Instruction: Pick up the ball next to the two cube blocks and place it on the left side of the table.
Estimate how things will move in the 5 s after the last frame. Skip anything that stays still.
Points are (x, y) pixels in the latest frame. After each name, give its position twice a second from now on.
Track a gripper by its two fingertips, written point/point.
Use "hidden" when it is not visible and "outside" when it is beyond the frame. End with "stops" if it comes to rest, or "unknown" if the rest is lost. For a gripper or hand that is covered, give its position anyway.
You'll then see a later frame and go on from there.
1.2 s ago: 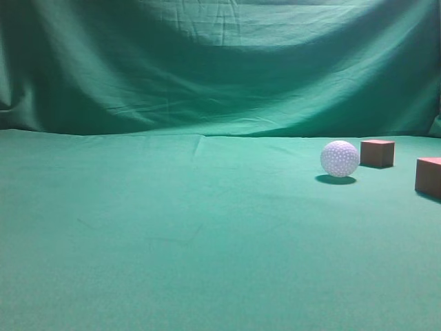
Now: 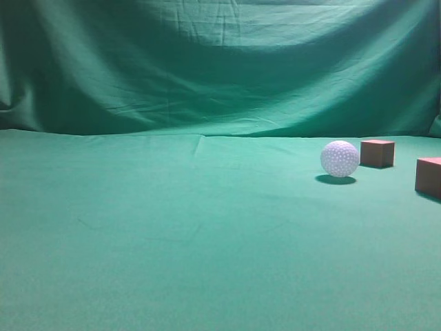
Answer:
white dimpled ball: (340, 159) (340, 159) (340, 159) (340, 159) (340, 159) (340, 159) (340, 159) (323, 128) (215, 131) (84, 142) (5, 150)
robot's right gripper: outside outside outside outside (394, 24)/(394, 24) (320, 106)/(352, 105) (313, 160)/(345, 155) (312, 153)/(331, 151) (142, 40)/(164, 49) outside/(21, 120) outside/(18, 148)

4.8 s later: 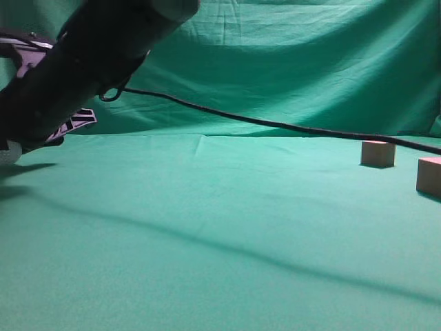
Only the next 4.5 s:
robot's right gripper: outside/(11, 150) outside/(26, 97) outside outside outside stops

